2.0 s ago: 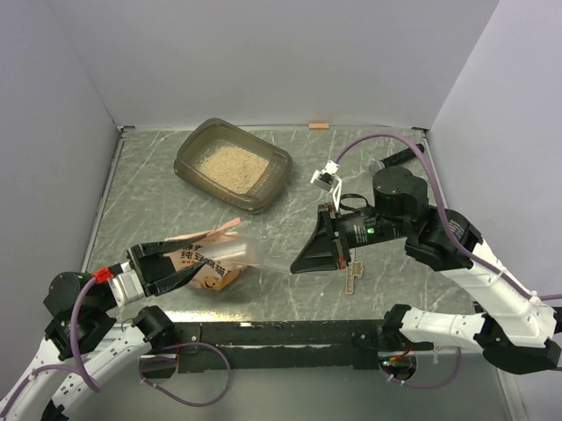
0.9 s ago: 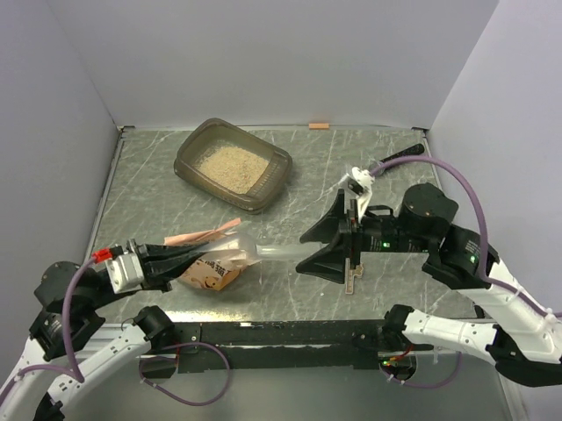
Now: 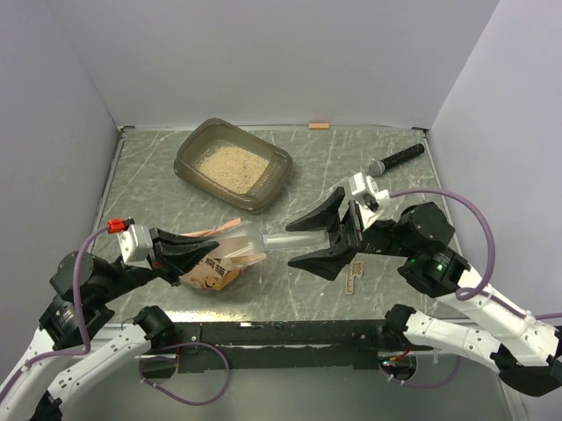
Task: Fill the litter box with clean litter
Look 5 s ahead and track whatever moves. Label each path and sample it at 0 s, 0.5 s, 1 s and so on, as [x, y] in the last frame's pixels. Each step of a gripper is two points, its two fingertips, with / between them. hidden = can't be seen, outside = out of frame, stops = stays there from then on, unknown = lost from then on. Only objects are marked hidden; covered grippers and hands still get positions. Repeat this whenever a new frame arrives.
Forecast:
clear plastic scoop: [260, 240] [260, 240] [259, 241] [258, 239] [258, 239] [268, 224] [287, 215] [296, 240] [283, 250] [263, 248] [244, 246]
robot's left gripper: [218, 239]/[218, 239] [217, 239]/[217, 239] [217, 239]/[217, 240] [219, 238]/[219, 238] [219, 238]/[219, 238] [220, 232]/[227, 249] [200, 219]/[217, 242] [202, 212]/[219, 237] [213, 240]/[213, 240] [214, 245]/[214, 245] [214, 245]/[214, 245]
robot's right gripper: [287, 259]/[286, 227] [285, 257]/[283, 228] [283, 248]/[283, 230] [281, 247]/[282, 230] [282, 243]/[283, 232] [284, 241]/[285, 232] [308, 222]/[313, 216] [314, 244]/[319, 239] [301, 249]/[305, 245] [281, 242]/[286, 239] [253, 238]/[258, 236]

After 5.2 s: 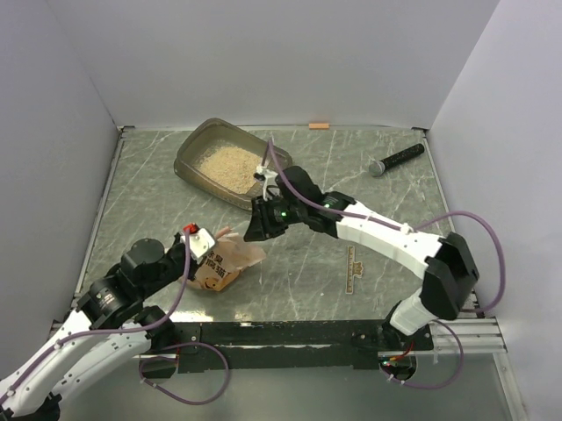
clear plastic scoop: [239, 246] [228, 251] [229, 252] [236, 253] [246, 256] [252, 257] [257, 256] [259, 253] [265, 236] [257, 190] [251, 154]
robot's right gripper: [246, 238]/[251, 236] [224, 250]/[229, 249] [229, 258]/[233, 258] [249, 256]/[252, 257] [268, 252]/[269, 254] [283, 253]/[284, 255] [288, 253]/[288, 255] [287, 250]/[286, 252] [294, 235]/[294, 237] [284, 188]/[285, 191] [268, 150]/[272, 153]

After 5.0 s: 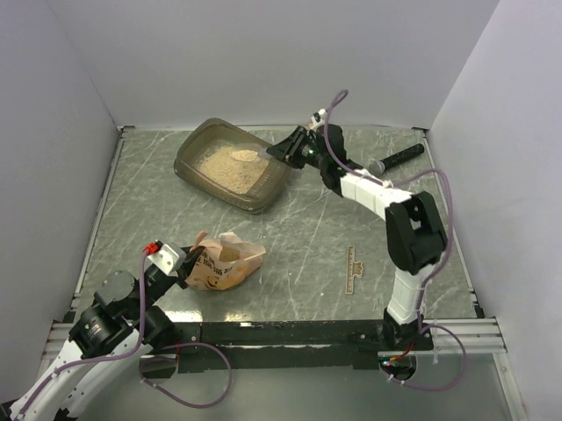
clear plastic scoop: [251, 154] [255, 161] [278, 171] [326, 178] [337, 186] [336, 191] [335, 195] stops
robot's right gripper: [268, 151]/[272, 154] [260, 153]/[266, 154] [258, 162]/[264, 160] [326, 141]/[334, 141] [338, 168]/[344, 169] [333, 174]/[339, 175] [329, 196]/[340, 199] [320, 181]/[334, 182] [287, 235]/[294, 219] [270, 251]/[269, 230] [257, 246]/[253, 224]

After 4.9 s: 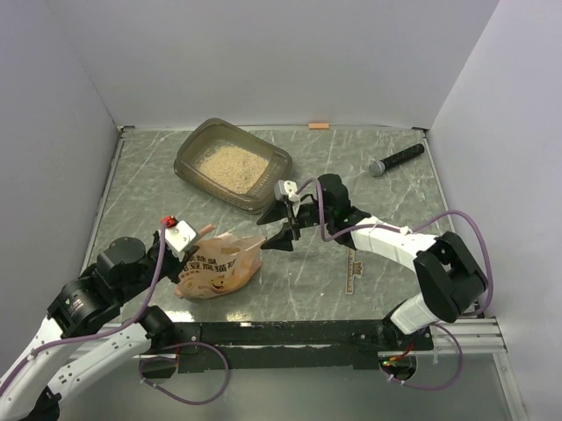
orange cat litter bag: [219, 265] [217, 266] [218, 266] [247, 245] [265, 225] [266, 226] stops
robot's left gripper: [197, 246]/[197, 246] [196, 246]/[196, 246] [199, 243]/[199, 243] [233, 224]/[233, 224] [256, 195]/[257, 196] [211, 189]/[232, 212] [203, 203]/[223, 218] [225, 204]/[236, 221] [233, 208]/[240, 222] [237, 215]/[237, 215] [234, 219]/[234, 219]
robot's right gripper: [260, 247]/[256, 224] [249, 249]/[245, 230] [245, 246]/[245, 246] [275, 215]/[275, 215] [299, 207]/[299, 207] [303, 215]/[303, 215] [302, 217]/[302, 217] [301, 218]/[301, 218] [302, 219]/[302, 219] [306, 219]/[306, 219] [309, 220]/[309, 220]

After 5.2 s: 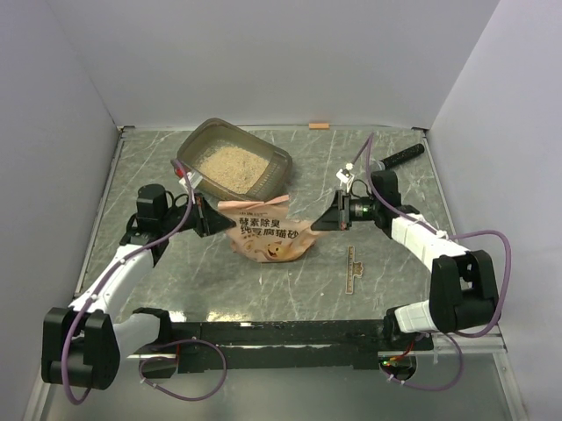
orange cat litter bag: [268, 232] [267, 239] [269, 247] [268, 249] [264, 247] [263, 247] [262, 246] [260, 244] [262, 245] [271, 249] [281, 254]
robot's left gripper: [234, 223]/[234, 223] [233, 246]/[233, 246] [228, 261]/[228, 261] [226, 260]/[226, 260] [225, 256]/[225, 256] [225, 255]/[225, 255] [225, 253]/[225, 253] [225, 250]/[225, 250] [225, 242]/[225, 241] [254, 241]/[256, 252] [264, 250]/[270, 272]
robot's right gripper: [312, 227]/[312, 227] [314, 248]/[314, 248] [317, 256]/[318, 258] [316, 226]/[325, 222] [292, 266]/[297, 248] [285, 268]/[288, 248] [281, 266]/[284, 247] [280, 266]/[283, 247] [285, 255]/[285, 255] [295, 256]/[295, 256] [299, 260]/[299, 260]

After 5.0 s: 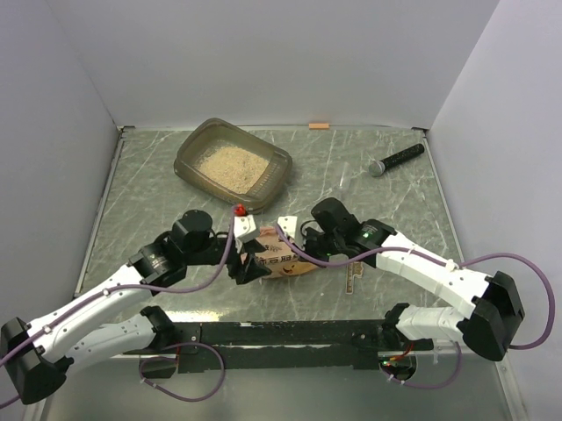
robot's left gripper: [265, 250]/[271, 271] [266, 241]/[274, 266] [272, 247]/[277, 266] [273, 258]/[273, 258] [261, 258]/[261, 258] [257, 260]/[257, 260] [257, 260]/[257, 260] [254, 254]/[254, 254] [248, 249]/[248, 249] stops
robot's right gripper: [299, 260]/[299, 260] [299, 260]/[299, 260] [301, 262]/[301, 262] [300, 260]/[300, 258] [307, 251]/[312, 235] [311, 259]/[313, 240] [308, 261]/[309, 248] [310, 248]/[310, 248] [309, 250]/[309, 250] [316, 248]/[321, 233] [337, 231]/[353, 229]

